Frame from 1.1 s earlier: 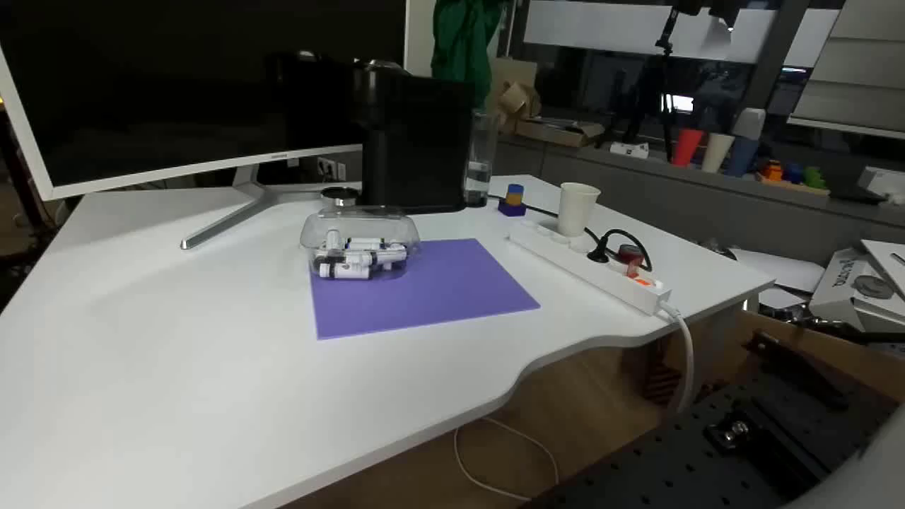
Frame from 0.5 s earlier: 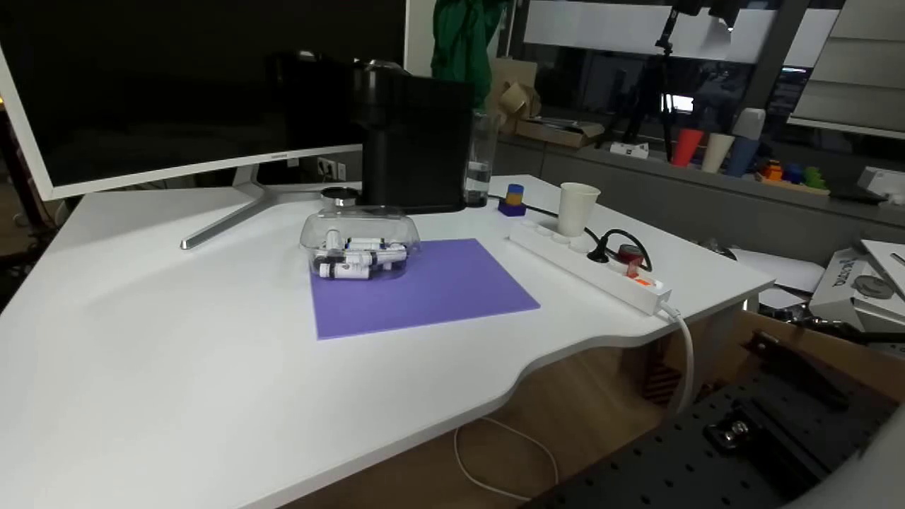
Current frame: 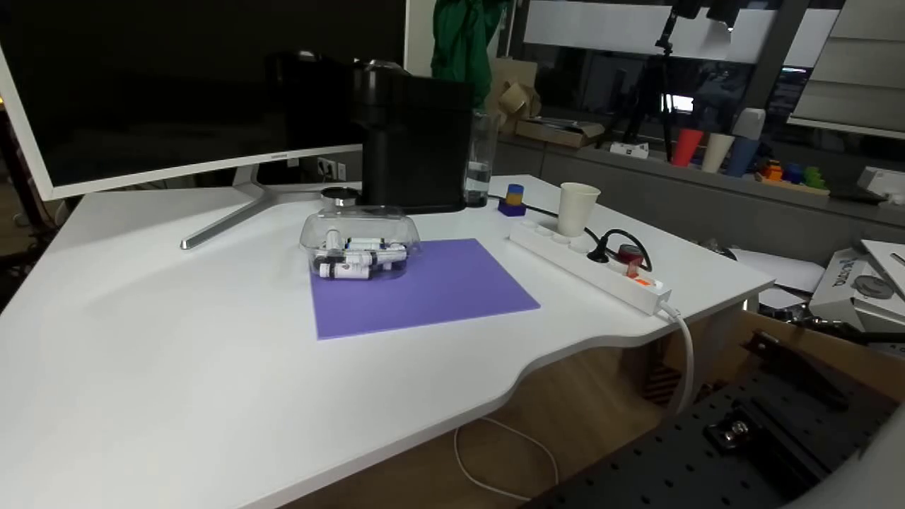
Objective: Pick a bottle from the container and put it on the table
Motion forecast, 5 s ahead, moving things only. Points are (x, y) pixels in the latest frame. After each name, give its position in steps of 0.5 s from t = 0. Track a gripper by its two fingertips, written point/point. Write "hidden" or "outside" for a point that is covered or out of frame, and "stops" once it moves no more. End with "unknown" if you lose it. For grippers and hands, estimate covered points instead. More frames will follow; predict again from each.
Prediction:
black two-finger gripper: (683, 16)/(723, 27) (609, 66)/(651, 63) (499, 114)/(543, 120) (446, 139)/(493, 147) (403, 165)/(457, 170) (360, 192)/(418, 190) (343, 213)/(400, 207) (335, 229)/(390, 222) (328, 237)/(377, 231) (321, 245)/(364, 240) (327, 240)/(356, 236)

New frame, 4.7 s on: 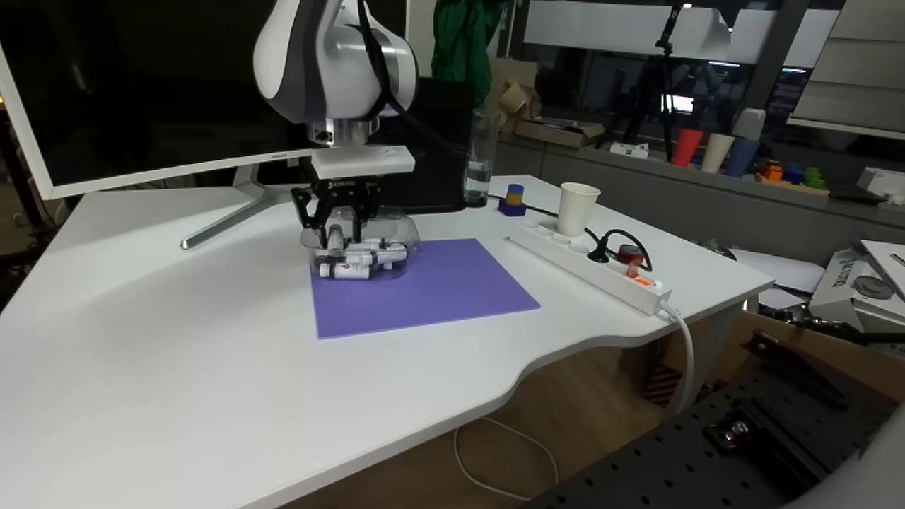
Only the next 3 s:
small dark bottle with white label and cap: (334, 242) (343, 227) (377, 217) (442, 233) (483, 266) (491, 281) (491, 281)
black two-finger gripper: (321, 247)/(356, 243) (332, 233)/(356, 230) (366, 224)/(385, 221) (431, 239)/(451, 236) (472, 270)/(492, 266) (469, 274)/(503, 269) (457, 264)/(506, 259)

